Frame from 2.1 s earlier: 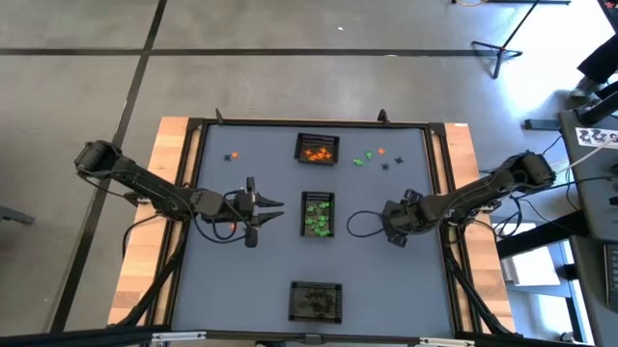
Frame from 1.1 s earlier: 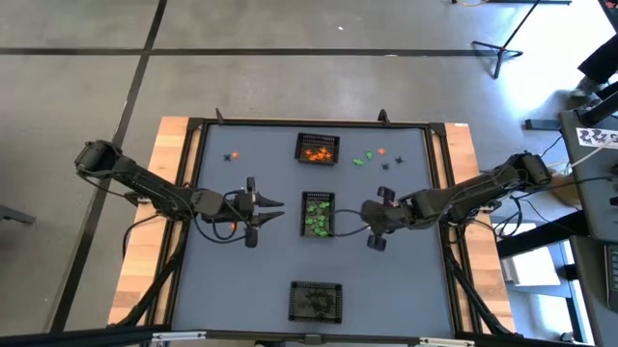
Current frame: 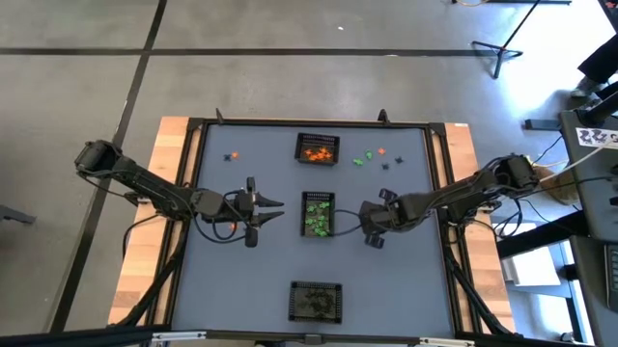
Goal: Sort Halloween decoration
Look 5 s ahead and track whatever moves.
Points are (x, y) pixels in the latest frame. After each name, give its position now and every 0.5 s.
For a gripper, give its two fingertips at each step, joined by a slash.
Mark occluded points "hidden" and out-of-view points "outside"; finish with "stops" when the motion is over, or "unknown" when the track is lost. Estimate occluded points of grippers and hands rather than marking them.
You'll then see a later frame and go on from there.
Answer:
black toy spider: hidden hidden hidden hidden hidden hidden hidden hidden (343, 276) (321, 295) (312, 301)
robot's right gripper: (369, 221)/(370, 219) (333, 227)/(333, 224) (328, 228)/(329, 218) (359, 226)/(362, 214) (377, 223)/(381, 213) (382, 223)/(386, 215) (380, 222)/(380, 222) (355, 245)/(355, 244) (349, 288)/(349, 288) (331, 316)/(330, 313) (333, 313)/(329, 304)

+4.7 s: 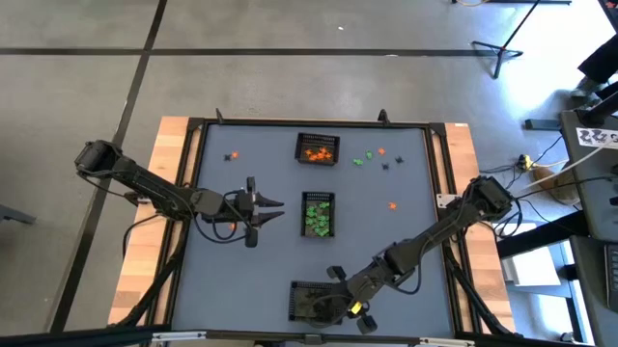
robot's left gripper: (284, 206)/(284, 212) (284, 206)/(284, 212) (284, 206)/(284, 212) (284, 206)/(284, 212) (284, 206)/(284, 212) (284, 205)/(284, 211) (287, 237)/(286, 242) (313, 289)/(309, 296) (315, 295)/(312, 301) (313, 300)/(309, 306) (315, 300)/(311, 307)
robot's right gripper: (332, 320)/(328, 313) (335, 310)/(331, 302) (335, 308)/(335, 308) (333, 306)/(329, 297) (335, 310)/(329, 296) (333, 311)/(328, 298) (331, 309)/(326, 295) (330, 310)/(324, 297) (331, 314)/(324, 300) stops

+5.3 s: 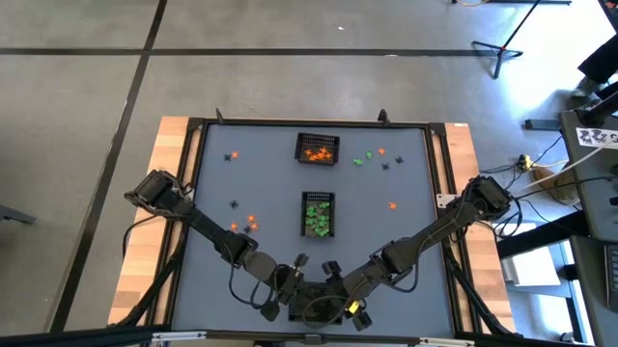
orange toy spider: (392, 205) (392, 205) (392, 205) hidden hidden hidden hidden hidden hidden hidden (334, 145)
robot's left gripper: (314, 300)/(311, 306) (314, 300)/(310, 306) (308, 281)/(304, 287) (283, 248)/(280, 255) (271, 232)/(269, 239) (271, 232)/(269, 239) (271, 233)/(269, 239) (270, 236)/(267, 242) (270, 236)/(268, 243) (271, 233)/(269, 240) (272, 230)/(270, 237)
robot's right gripper: (328, 317)/(321, 303) (326, 317)/(319, 304) (346, 267)/(344, 253) (372, 219)/(376, 208) (392, 205)/(399, 197) (392, 205)/(396, 201) (388, 203)/(393, 196) (388, 209)/(395, 201) (384, 202)/(384, 202) (357, 189)/(357, 188) (339, 149)/(339, 148)

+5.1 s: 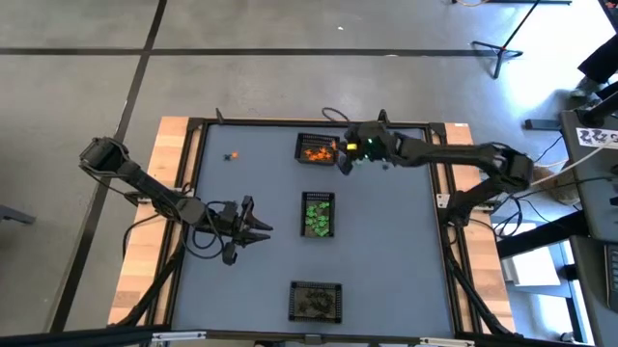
orange toy spider: (334, 145) (324, 151) stops
robot's left gripper: (272, 230)/(270, 237) (272, 230)/(270, 236) (270, 228)/(268, 234) (273, 208)/(273, 214) (272, 201)/(274, 206) (256, 205)/(258, 210) (254, 216)/(258, 220) stops
robot's right gripper: (336, 147)/(336, 147) (325, 151)/(328, 146) (329, 166)/(331, 159) (359, 180)/(361, 172) (379, 189)/(379, 180) stops

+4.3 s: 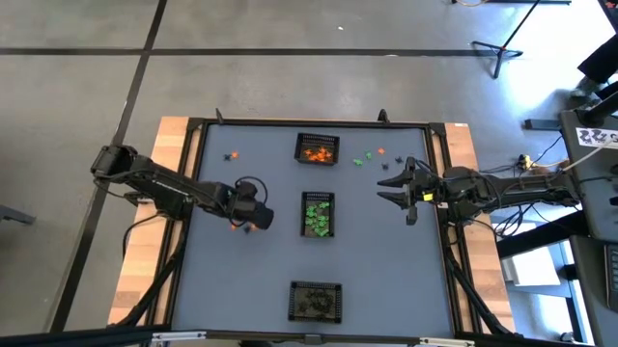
robot's left gripper: (255, 212)/(259, 213) (254, 211)/(258, 214) (252, 217)/(257, 219) (248, 218)/(260, 220) (244, 221)/(260, 221) (248, 222)/(258, 222) (250, 222)/(255, 222) (255, 220)/(255, 220) (276, 201)/(276, 201) (305, 161)/(305, 161) (316, 152)/(316, 152)

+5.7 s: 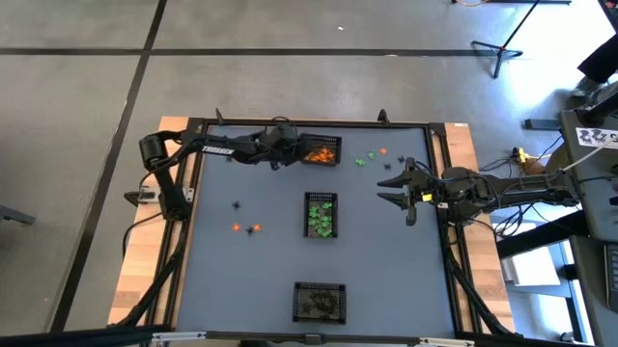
orange toy spider: (236, 227) (236, 227) (236, 227) (236, 227) hidden hidden hidden hidden hidden hidden (313, 152)
robot's left gripper: (305, 156)/(310, 153) (263, 174)/(271, 172) (236, 207)/(245, 205) (235, 225)/(244, 223) (232, 229)/(238, 228) (234, 227)/(240, 226) (234, 229)/(238, 228) (238, 229)/(238, 229) (253, 213)/(253, 213) (300, 165)/(300, 165) (315, 145)/(315, 145)

